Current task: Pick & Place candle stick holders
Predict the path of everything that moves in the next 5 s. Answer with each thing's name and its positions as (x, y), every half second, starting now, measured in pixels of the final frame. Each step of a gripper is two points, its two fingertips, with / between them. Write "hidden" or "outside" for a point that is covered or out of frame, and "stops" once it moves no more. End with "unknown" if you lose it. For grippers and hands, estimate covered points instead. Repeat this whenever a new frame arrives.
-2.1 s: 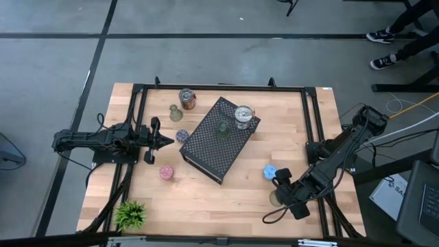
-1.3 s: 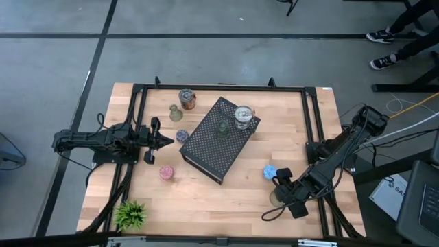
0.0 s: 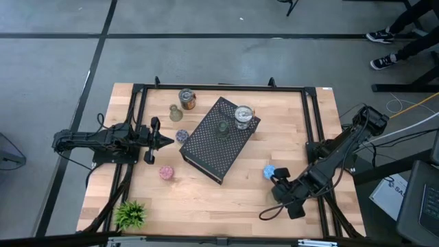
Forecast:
green glass candlestick holder: (274, 196) hidden (252, 156) (244, 147) (236, 137) stops
robot's right gripper: (278, 202)/(275, 194) (273, 194)/(271, 186) (260, 169)/(260, 161) (240, 148)/(243, 141) (234, 142)/(238, 135) (233, 140)/(237, 133) (232, 139)/(237, 132) (232, 139)/(237, 131) (232, 140)/(237, 129) (232, 142)/(238, 128) (247, 154)/(251, 142)

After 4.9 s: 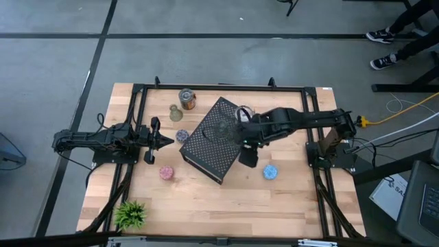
robot's right gripper: (243, 151)/(247, 139) (261, 162)/(263, 151) (272, 169)/(273, 159) (272, 173)/(273, 162) (276, 172)/(278, 159) (274, 173)/(277, 159) (273, 175)/(275, 159) (272, 181)/(273, 162) stops

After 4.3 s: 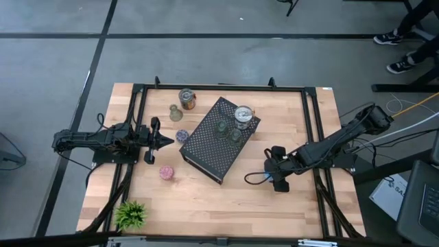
light blue patterned candle tin: (270, 172) (270, 172) (270, 173) (270, 173) (270, 173) (266, 172) (254, 172) (242, 172) (230, 170) (221, 164) (219, 162)
robot's right gripper: (270, 181)/(269, 164) (271, 181)/(270, 163) (270, 181)/(269, 164) (270, 180)/(269, 164) (269, 178)/(269, 165) (265, 179)/(265, 165) (260, 177)/(259, 162) (247, 177)/(246, 162) (231, 178)/(229, 162) (221, 171)/(221, 157) (220, 168)/(220, 153)

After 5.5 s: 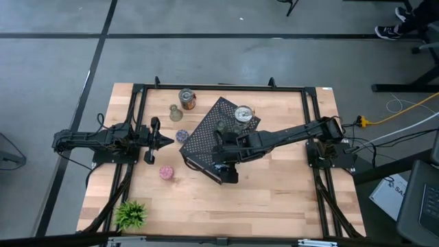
robot's right gripper: (220, 168)/(221, 153) (220, 166)/(221, 151) (220, 167)/(221, 150) (220, 166)/(221, 149) (221, 157)/(224, 142) (234, 144)/(235, 139) (248, 137)/(248, 135) (250, 137)/(251, 135) (260, 139)/(260, 137) (266, 143)/(266, 141) (269, 141)/(269, 139)

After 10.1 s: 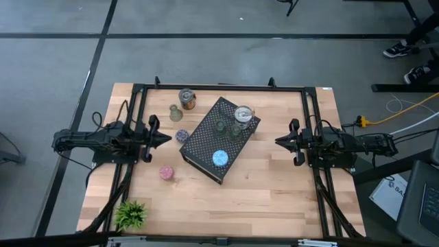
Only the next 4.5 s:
robot's left gripper: (171, 138)/(171, 138) (167, 129)/(167, 129) (182, 119)/(182, 119) (192, 112)/(192, 112) (192, 98)/(192, 98) (189, 81)/(192, 85) (184, 73)/(193, 83) (173, 74)/(186, 85) (171, 76)/(184, 88) (179, 84)/(190, 95)

